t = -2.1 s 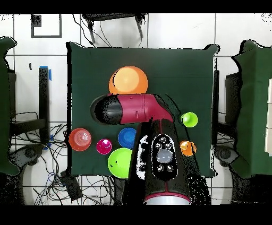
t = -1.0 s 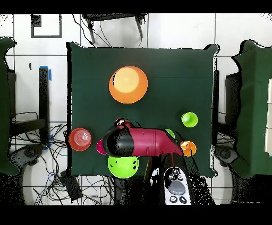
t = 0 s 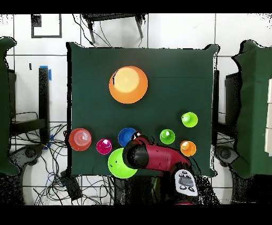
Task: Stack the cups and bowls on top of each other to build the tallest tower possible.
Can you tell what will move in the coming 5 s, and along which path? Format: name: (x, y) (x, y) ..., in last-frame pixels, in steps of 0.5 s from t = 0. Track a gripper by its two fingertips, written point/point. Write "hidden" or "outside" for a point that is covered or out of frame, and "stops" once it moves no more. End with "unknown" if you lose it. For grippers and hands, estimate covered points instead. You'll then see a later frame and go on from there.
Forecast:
lime green bowl: (123, 163) (123, 163) (123, 163) (121, 166) (117, 172) (116, 174) stops
gripper: (143, 133)/(149, 138) (143, 144)/(150, 150) (139, 152)/(145, 157) (134, 151)/(139, 156) (129, 158)/(134, 164) (136, 162)/(141, 168) (145, 153)/(150, 160) (141, 153)/(147, 159) (136, 155)/(141, 161) (129, 152)/(134, 158) (121, 146)/(127, 152)

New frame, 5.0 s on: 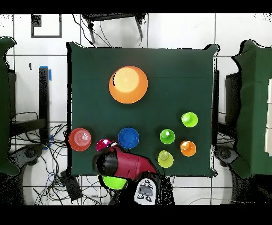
lime green bowl: (116, 174) (116, 174) (116, 174) (116, 174) (116, 174) (116, 174) (117, 174) (117, 173) (117, 175) (116, 178) (115, 182)
gripper: (121, 146)/(126, 152) (117, 139)/(122, 145) (117, 139)/(122, 146) (115, 144)/(120, 150) (117, 145)/(122, 152) (121, 148)/(126, 155) (120, 154)/(125, 160) (120, 156)/(124, 162) (122, 158)/(127, 164) (121, 162)/(125, 169) (118, 167)/(122, 173)

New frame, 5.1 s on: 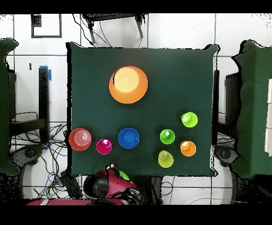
lime green bowl: (115, 183) (121, 184) (126, 182) (132, 167) (138, 143) (140, 119) (131, 98) (124, 82) (130, 76) (141, 73) (152, 77)
gripper: (118, 167)/(122, 174) (121, 171)/(121, 171) (121, 169)/(121, 169) (126, 155)/(126, 155) (132, 128)/(132, 128) (132, 107)/(132, 107) (119, 86)/(119, 86) (111, 70)/(111, 70) (117, 62)/(117, 62) (130, 65)/(130, 65) (139, 69)/(139, 69)

